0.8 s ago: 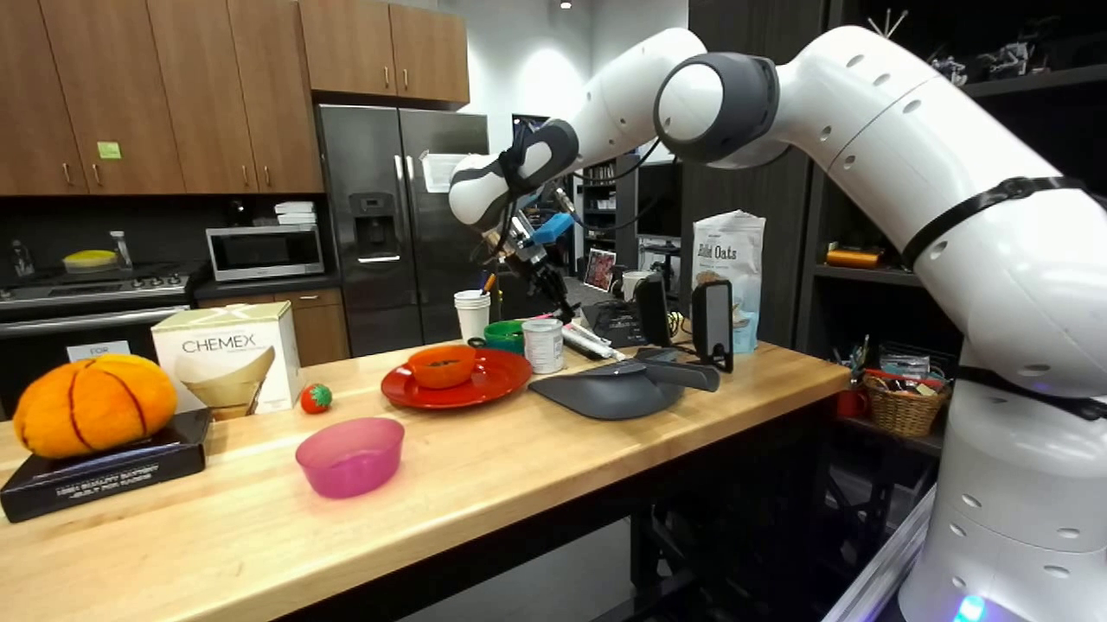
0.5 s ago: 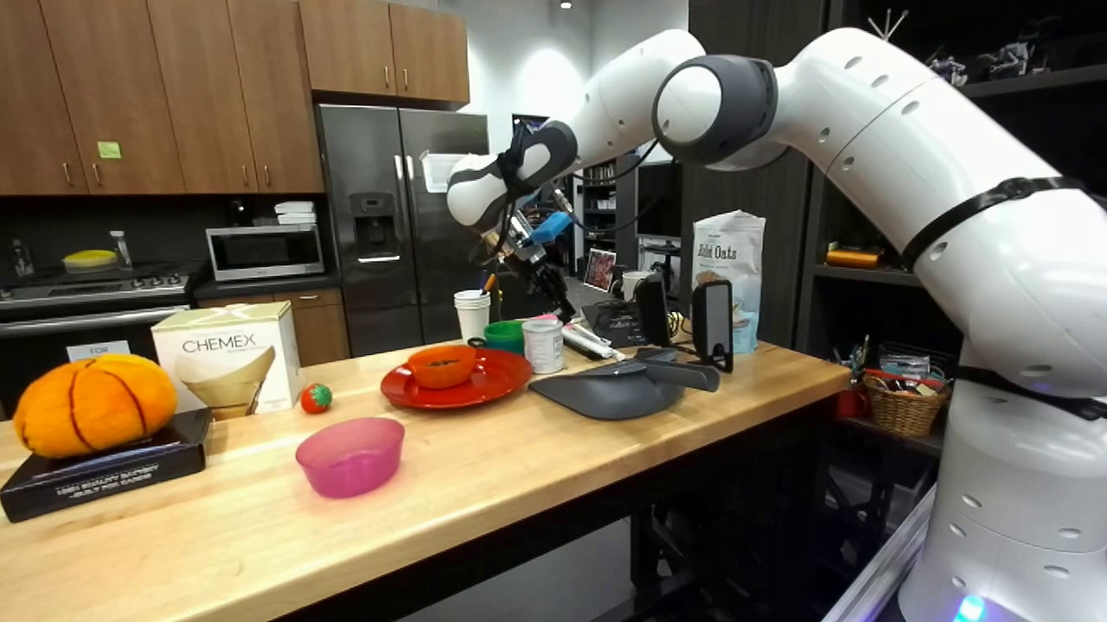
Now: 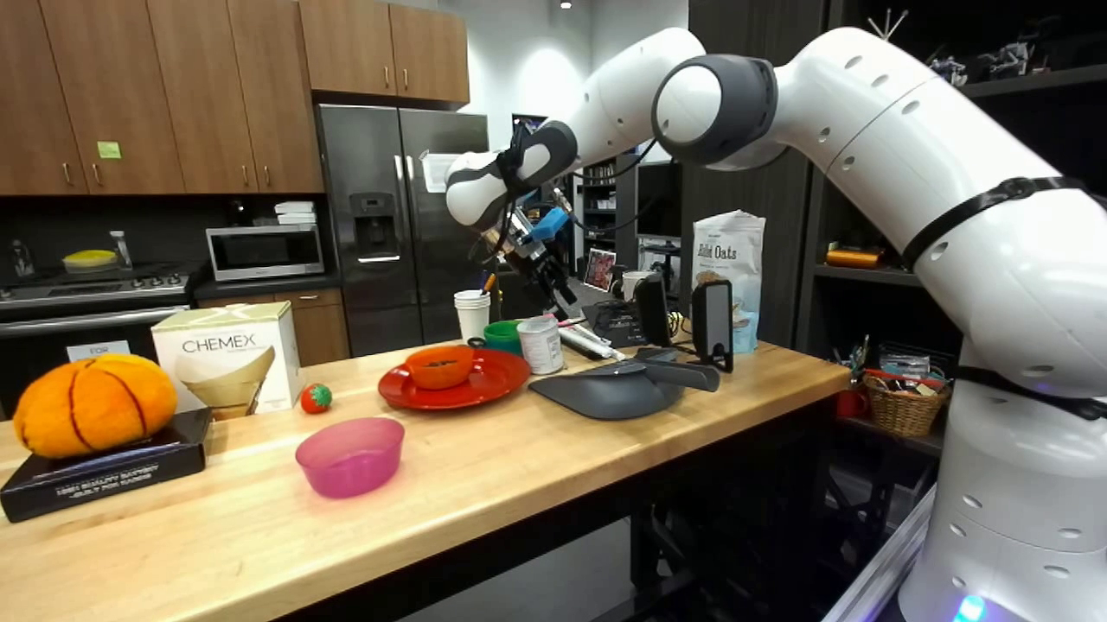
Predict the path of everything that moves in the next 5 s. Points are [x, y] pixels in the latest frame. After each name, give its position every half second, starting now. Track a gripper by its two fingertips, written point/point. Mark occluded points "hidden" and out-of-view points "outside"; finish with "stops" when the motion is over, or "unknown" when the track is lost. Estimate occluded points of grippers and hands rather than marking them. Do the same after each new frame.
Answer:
gripper: [575, 302]/[566, 319] [566, 291]/[556, 310] [559, 268]/[549, 290] [550, 239]/[538, 261] [528, 202]/[513, 226] [514, 169]/[492, 193] [513, 161]/[481, 183] [528, 214]/[485, 229] [553, 272]/[505, 282] [562, 287]/[514, 295] [563, 286]/[515, 294]

